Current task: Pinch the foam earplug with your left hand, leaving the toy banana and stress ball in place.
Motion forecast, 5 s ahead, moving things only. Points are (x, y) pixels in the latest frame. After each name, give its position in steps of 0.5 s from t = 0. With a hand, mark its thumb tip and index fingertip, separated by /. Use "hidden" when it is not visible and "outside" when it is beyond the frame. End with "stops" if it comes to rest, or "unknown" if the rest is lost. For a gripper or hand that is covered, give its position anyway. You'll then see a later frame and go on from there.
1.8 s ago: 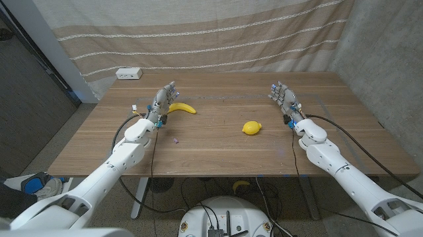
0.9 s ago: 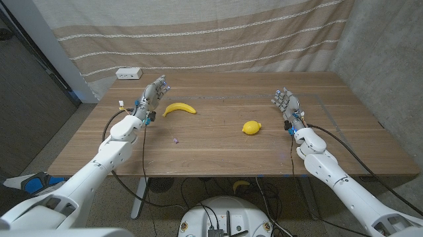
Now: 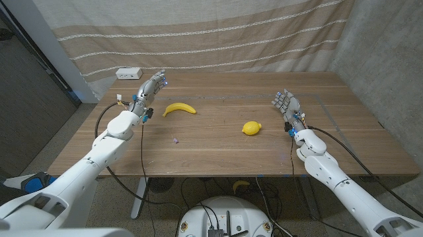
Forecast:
left robot hand: (166, 83)/(164, 70) (164, 80)/(164, 67) (165, 73)/(165, 65) (168, 73)/(168, 63) (172, 73)/(172, 62) (176, 74)/(175, 62) (177, 77)/(176, 64) (175, 80)/(175, 67) (172, 85)/(173, 71) (171, 91)/(172, 76) (171, 97)/(173, 82)

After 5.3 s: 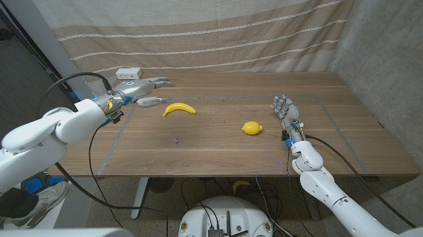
left robot hand: (171, 101)/(174, 85) (169, 107)/(175, 90) (166, 115)/(175, 95) (162, 120)/(172, 104) (160, 125)/(169, 112) (159, 129)/(169, 117) (159, 132)/(169, 120) (159, 134)/(168, 123) (159, 134)/(167, 124) (160, 135)/(168, 126) (162, 135)/(168, 128)

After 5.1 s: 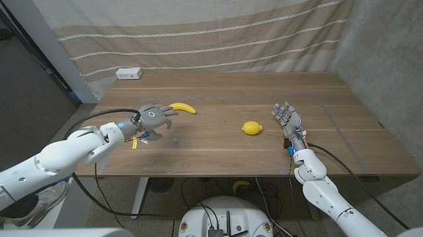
left robot hand: (162, 136)/(169, 128) (163, 137)/(169, 130) (165, 138)/(171, 131) (167, 140)/(173, 133) (168, 141)/(174, 135) (169, 142)/(175, 136) (169, 143)/(176, 137) stops

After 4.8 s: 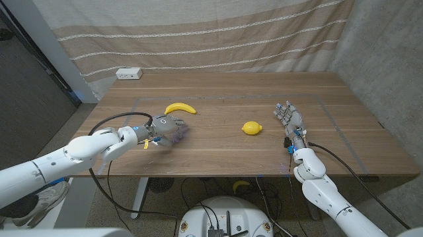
small purple foam earplug: (176, 141) (176, 141) (177, 141) (177, 140) (177, 140) (178, 140) (177, 139) (178, 136) (178, 133) (178, 126) (178, 120)
left robot hand: (172, 144)/(177, 137) (173, 145)/(178, 138) (173, 144)/(178, 138) (174, 142)/(178, 138) (174, 141)/(178, 138) (174, 141)/(178, 137) (175, 140)/(178, 137) (177, 138)/(178, 134) (178, 134)/(178, 131) (177, 128)/(178, 124) (177, 122)/(178, 118)

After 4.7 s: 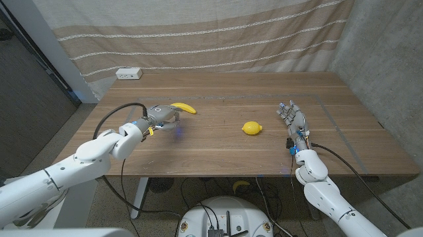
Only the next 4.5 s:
small purple foam earplug: (178, 123) (179, 118) (180, 112) (182, 108) (184, 104) (188, 100) (190, 97) (192, 94) stops
left robot hand: (176, 125)/(178, 121) (177, 119)/(179, 116) (179, 114)/(180, 111) (182, 109)/(182, 107) (185, 106)/(184, 103) (189, 102)/(188, 99) (192, 99)/(191, 95) (195, 96)/(194, 92) (198, 95)/(196, 90) (199, 95)/(196, 89)

